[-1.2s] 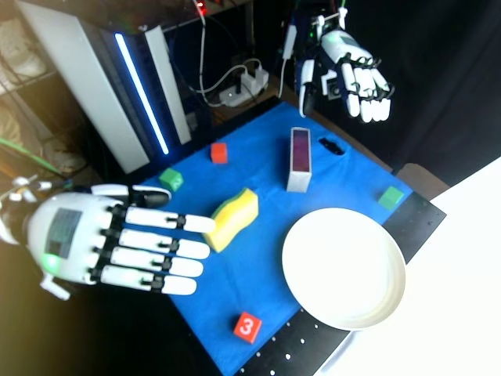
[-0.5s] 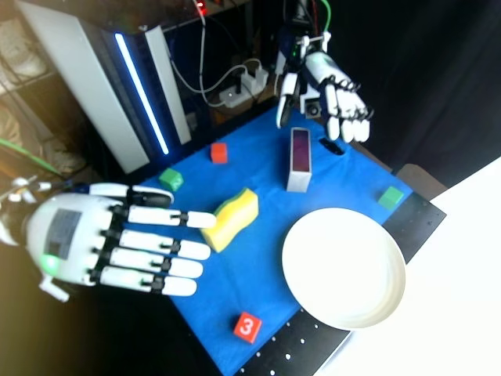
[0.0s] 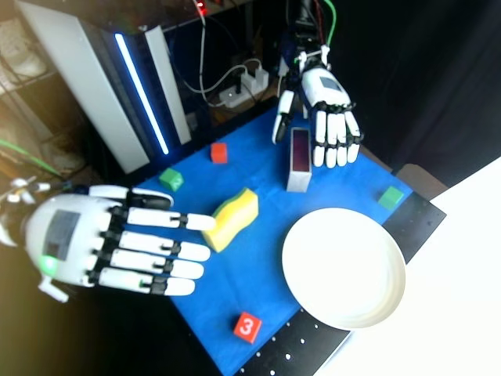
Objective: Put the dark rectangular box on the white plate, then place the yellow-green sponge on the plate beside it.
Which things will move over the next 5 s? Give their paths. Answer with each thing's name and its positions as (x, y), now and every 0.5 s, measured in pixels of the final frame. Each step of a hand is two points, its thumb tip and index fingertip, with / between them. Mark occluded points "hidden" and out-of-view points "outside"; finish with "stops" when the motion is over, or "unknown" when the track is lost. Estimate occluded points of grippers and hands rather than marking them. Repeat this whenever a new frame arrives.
dark rectangular box: (300, 160) (302, 157) (310, 154) (337, 159) (349, 204) (343, 230) stops
yellow-green sponge: (230, 219) (230, 219) (230, 219) (230, 219) (230, 219) (230, 219) (230, 219) (230, 219) (231, 218) (231, 219) (256, 231)
left robot hand: (171, 203)/(215, 223) (172, 202)/(216, 223) (172, 201)/(216, 223) (173, 204)/(217, 224) (176, 206)/(219, 228) (177, 208)/(220, 228) (177, 202)/(221, 222) (182, 190)/(230, 209) (196, 200)/(241, 213) (207, 209)/(249, 218) (226, 221)/(269, 235)
right robot hand: (276, 143)/(318, 165) (284, 147)/(313, 169) (296, 149)/(315, 173) (318, 154)/(340, 187) (330, 198)/(366, 216) (321, 202)/(370, 234) (315, 165)/(373, 193) (297, 130)/(347, 139) (297, 126)/(346, 132) (296, 123)/(345, 126) (296, 123)/(344, 126)

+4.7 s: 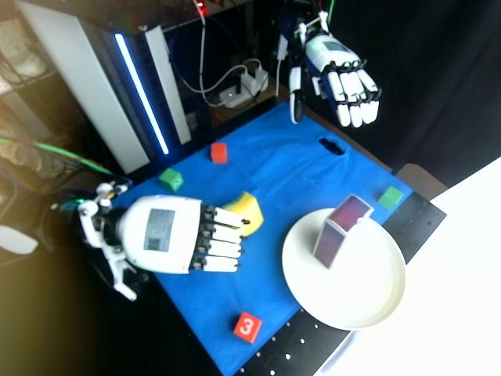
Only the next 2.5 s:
dark rectangular box: (343, 232) (343, 232) (349, 227) (343, 220) stops
yellow-green sponge: (233, 221) (271, 238) (319, 264) (327, 267) (330, 269) (331, 269)
left robot hand: (207, 211)/(248, 222) (239, 227)/(283, 244) (280, 247)/(344, 264) (308, 236)/(388, 271) (314, 208)/(407, 246) (270, 177)/(355, 206)

